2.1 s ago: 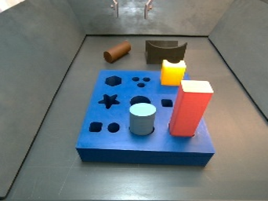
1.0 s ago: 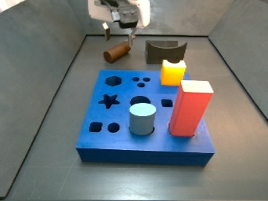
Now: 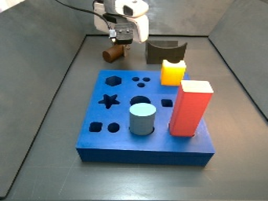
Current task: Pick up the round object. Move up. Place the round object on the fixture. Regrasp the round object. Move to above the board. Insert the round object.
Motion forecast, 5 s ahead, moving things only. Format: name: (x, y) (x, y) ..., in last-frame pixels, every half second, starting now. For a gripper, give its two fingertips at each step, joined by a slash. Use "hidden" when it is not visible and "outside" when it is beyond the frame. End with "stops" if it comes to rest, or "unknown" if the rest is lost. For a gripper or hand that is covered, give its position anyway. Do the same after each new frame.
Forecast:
brown cylinder: (116, 52) (117, 52) (117, 50) (117, 41) (116, 26) (115, 10) (118, 0) (132, 2) (145, 3) (157, 1) (164, 0)
gripper: (125, 55)/(118, 52) (127, 55)/(119, 52) (126, 55)/(118, 53) (127, 46)/(118, 43) (127, 32)/(118, 30) (126, 15)/(117, 13) (131, 3)/(120, 2) (143, 4)/(130, 4) (154, 5)/(140, 5) (163, 5)/(150, 5) (169, 2)/(157, 3)

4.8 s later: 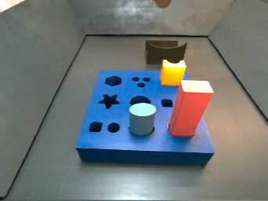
brown cylinder: (162, 0) (167, 0) (167, 0) (167, 8) (168, 22) (167, 39) (167, 43) stops
gripper: (167, 3)/(155, 4) (174, 2)/(162, 3) (174, 3)/(162, 3) (173, 11)/(161, 11) (171, 34)/(160, 34) (170, 49)/(160, 49) (179, 44)/(155, 44) (182, 28)/(157, 29) (186, 15)/(159, 14) (193, 1)/outside (193, 2)/outside

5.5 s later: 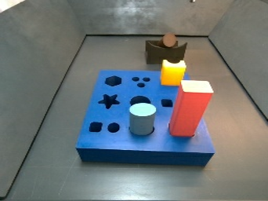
gripper: (191, 2)/outside (190, 2)/outside (190, 1)/outside outside outside outside outside outside (181, 20)/(154, 19) (178, 36)/(153, 36) (177, 45)/(153, 45)

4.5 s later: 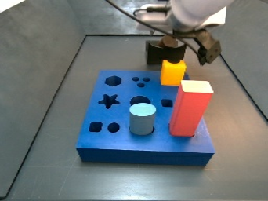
brown cylinder: (166, 43) hidden (165, 36) (164, 18) (160, 5) hidden hidden hidden hidden hidden hidden
gripper: (178, 36)/(153, 36) (177, 45)/(153, 45) (171, 37)/(159, 37) (171, 20)/(158, 19) outside outside outside outside outside outside outside

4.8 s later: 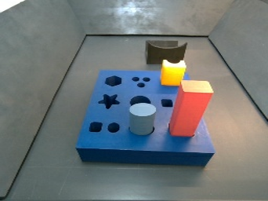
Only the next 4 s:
brown cylinder: hidden hidden (133, 11) (133, 46) (133, 77) (136, 82) (138, 88) (140, 94) (142, 98)
gripper: outside outside (149, 1)/outside (146, 45)/(124, 42) (145, 75)/(125, 72) (147, 81)/(127, 79) (155, 80)/(135, 78) (152, 92)/(134, 90) (152, 99)/(134, 97)

